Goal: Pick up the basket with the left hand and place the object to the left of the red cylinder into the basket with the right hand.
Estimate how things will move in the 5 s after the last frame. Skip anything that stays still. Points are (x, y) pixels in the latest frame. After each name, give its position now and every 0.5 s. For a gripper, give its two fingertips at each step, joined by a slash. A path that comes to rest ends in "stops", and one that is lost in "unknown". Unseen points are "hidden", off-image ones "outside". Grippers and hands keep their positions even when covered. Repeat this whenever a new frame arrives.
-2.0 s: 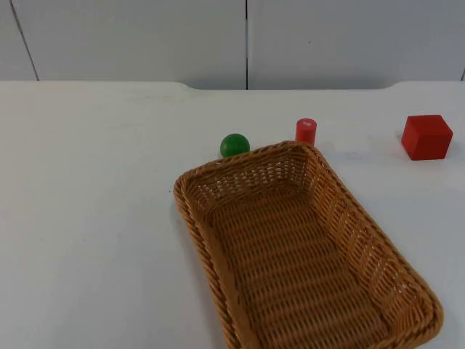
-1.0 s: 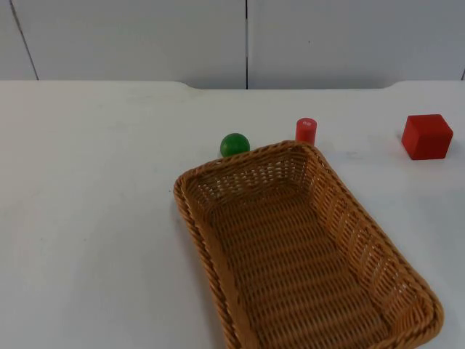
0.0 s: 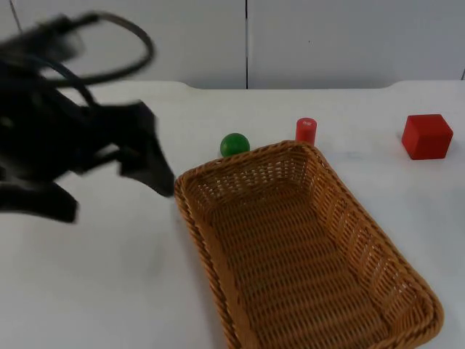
brown wicker basket: (296, 254) (296, 254) (296, 257) (263, 266) (118, 253) (70, 270) (70, 265) (70, 263) stops
left gripper: (73, 217)/(170, 193) (166, 267)/(246, 251) (205, 280)/(233, 275) (175, 267)/(200, 271) (26, 252)/(53, 255) (0, 274)/(7, 275) (0, 269)/(8, 270) stops
right gripper: outside outside outside outside outside outside (295, 61)/(375, 33) (262, 101)/(323, 75) (229, 142)/(271, 117) (217, 159)/(249, 136) (219, 166)/(245, 141)

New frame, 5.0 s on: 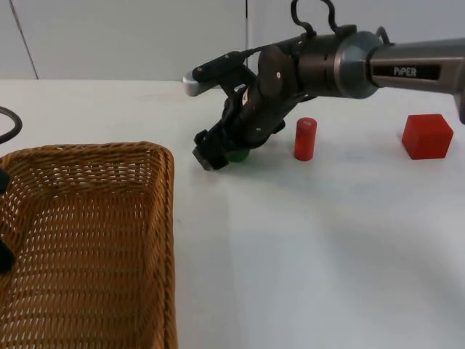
brown wicker basket: (71, 260) (71, 259) (72, 258) (74, 257) (75, 256) (77, 255) (86, 250) (102, 241) (118, 232) (141, 227) (166, 224)
green ball: (235, 148) (246, 108) (260, 16) (185, 104) (127, 207) (117, 239) (138, 237) (156, 228) (174, 218) (195, 212) (218, 206)
left gripper: (0, 267)/(9, 268) (0, 267)/(10, 267) (0, 265)/(11, 266) (0, 264)/(12, 265) (0, 263)/(13, 264) (0, 262)/(15, 262) (6, 257)/(24, 258) (20, 244)/(43, 245) (35, 231)/(61, 233) (45, 215)/(86, 208) (53, 198)/(113, 181)
right gripper: (219, 166)/(245, 141) (226, 123)/(253, 104) (233, 36)/(269, 13) (157, 129)/(195, 95) (113, 217)/(146, 178) (121, 186)/(150, 153) (127, 127)/(166, 116) outside outside outside outside

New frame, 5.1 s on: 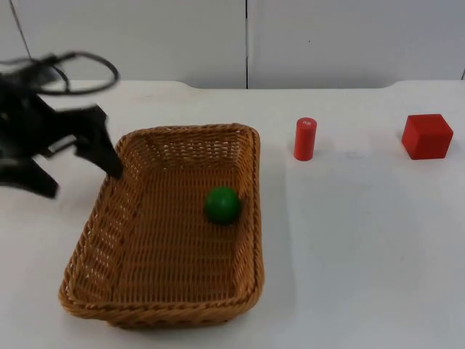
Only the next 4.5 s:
left gripper: (55, 194)/(118, 175) (0, 98)/(65, 78) outside outside outside outside outside outside outside outside

